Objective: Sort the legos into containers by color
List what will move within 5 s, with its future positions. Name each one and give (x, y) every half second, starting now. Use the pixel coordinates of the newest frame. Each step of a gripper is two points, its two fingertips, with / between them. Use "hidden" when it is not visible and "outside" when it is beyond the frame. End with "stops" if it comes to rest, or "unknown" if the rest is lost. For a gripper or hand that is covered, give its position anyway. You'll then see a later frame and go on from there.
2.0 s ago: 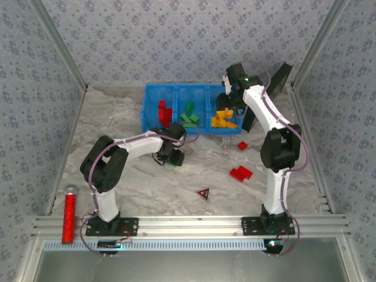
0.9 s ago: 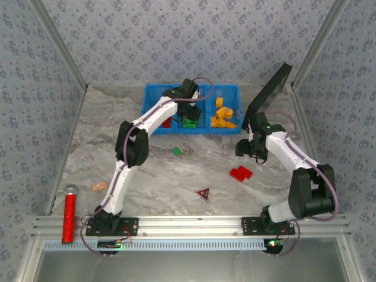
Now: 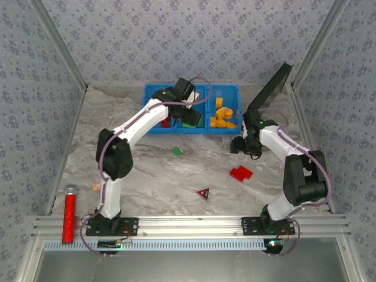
small green lego: (177, 151) (177, 151) hidden hidden hidden (198, 113) (198, 113) hidden (198, 113) stops
robot's left gripper: (181, 115)/(195, 121) (168, 144)/(182, 150) (171, 148)/(182, 153) (176, 151)/(181, 153) (189, 112)/(194, 114) (187, 105)/(195, 107) (190, 106)/(199, 110) (217, 130)/(225, 137) (234, 134)/(243, 142) (239, 143)/(248, 151) (240, 143)/(250, 150)
robot's right gripper: (234, 152)/(249, 153) (232, 147)/(246, 148) (233, 148)/(247, 149) (236, 149)/(251, 151) (240, 152)/(255, 154) (240, 149)/(256, 152) (241, 149)/(257, 152) (255, 137)/(277, 144) (262, 138)/(283, 147) (262, 140)/(283, 149) (260, 140)/(281, 149)

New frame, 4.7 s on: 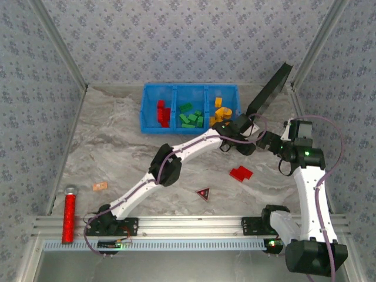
robot's left gripper: (241, 142)/(250, 150) (240, 142)/(250, 149) (241, 142)/(246, 146) (221, 143)/(226, 146) (173, 102)/(179, 103) (158, 105)/(164, 106) (155, 105)/(165, 107) (198, 113)/(209, 121) (224, 159)/(233, 171) (225, 166)/(227, 182) (233, 164)/(232, 180)
robot's right gripper: (262, 140)/(282, 149) (260, 140)/(280, 149) (259, 140)/(280, 149) (259, 138)/(279, 147) (254, 138)/(273, 147) (249, 139)/(267, 147) (248, 142)/(267, 150) (259, 127)/(280, 135) (267, 123)/(288, 131) stops

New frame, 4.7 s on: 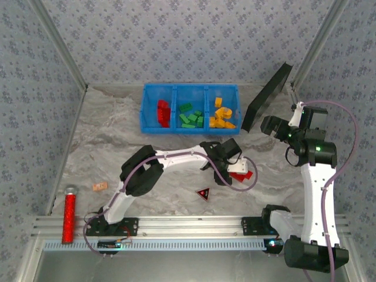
red rectangular lego: (237, 175) (237, 175) (229, 175) (222, 175) hidden hidden hidden hidden (155, 105) stops
robot's left gripper: (228, 165)/(229, 181) (235, 163)/(235, 180) (234, 169)/(234, 181) (225, 179)/(226, 186) (178, 124)/(183, 129) (144, 108)/(151, 109) (151, 117)/(156, 117) (161, 114)/(169, 116) (215, 139)/(218, 153) (242, 165)/(240, 179) (250, 162)/(247, 179)
robot's right gripper: (267, 123)/(289, 131) (267, 123)/(289, 131) (266, 124)/(288, 132) (267, 124)/(290, 132) (267, 125)/(290, 133) (267, 126)/(289, 134) (267, 128)/(289, 136) (266, 128)/(289, 136) (268, 128)/(290, 136) (274, 131)/(295, 142) (269, 138)/(288, 150)

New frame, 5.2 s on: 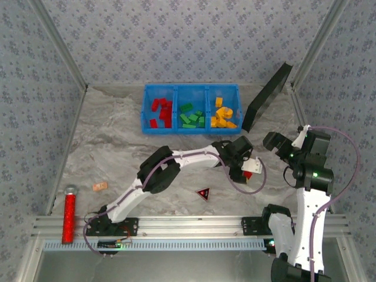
red rectangular lego: (244, 172) (245, 172) (236, 179) (199, 133) (174, 108) (165, 112) (156, 117) stops
robot's left gripper: (249, 162)/(246, 179) (246, 168)/(245, 179) (236, 177)/(236, 184) (203, 147)/(207, 152) (156, 103)/(163, 104) (155, 114)/(162, 115) (151, 111)/(162, 111) (123, 108)/(140, 109) (96, 150)/(117, 144) (102, 137)/(122, 133) (106, 136)/(125, 133)
robot's right gripper: (269, 138)/(287, 150) (269, 137)/(287, 150) (269, 137)/(287, 150) (267, 136)/(284, 148) (262, 140)/(279, 151) (261, 141)/(279, 152) (260, 141)/(278, 152) (252, 139)/(271, 147) (259, 138)/(279, 145) (263, 136)/(284, 142) (247, 140)/(267, 140)

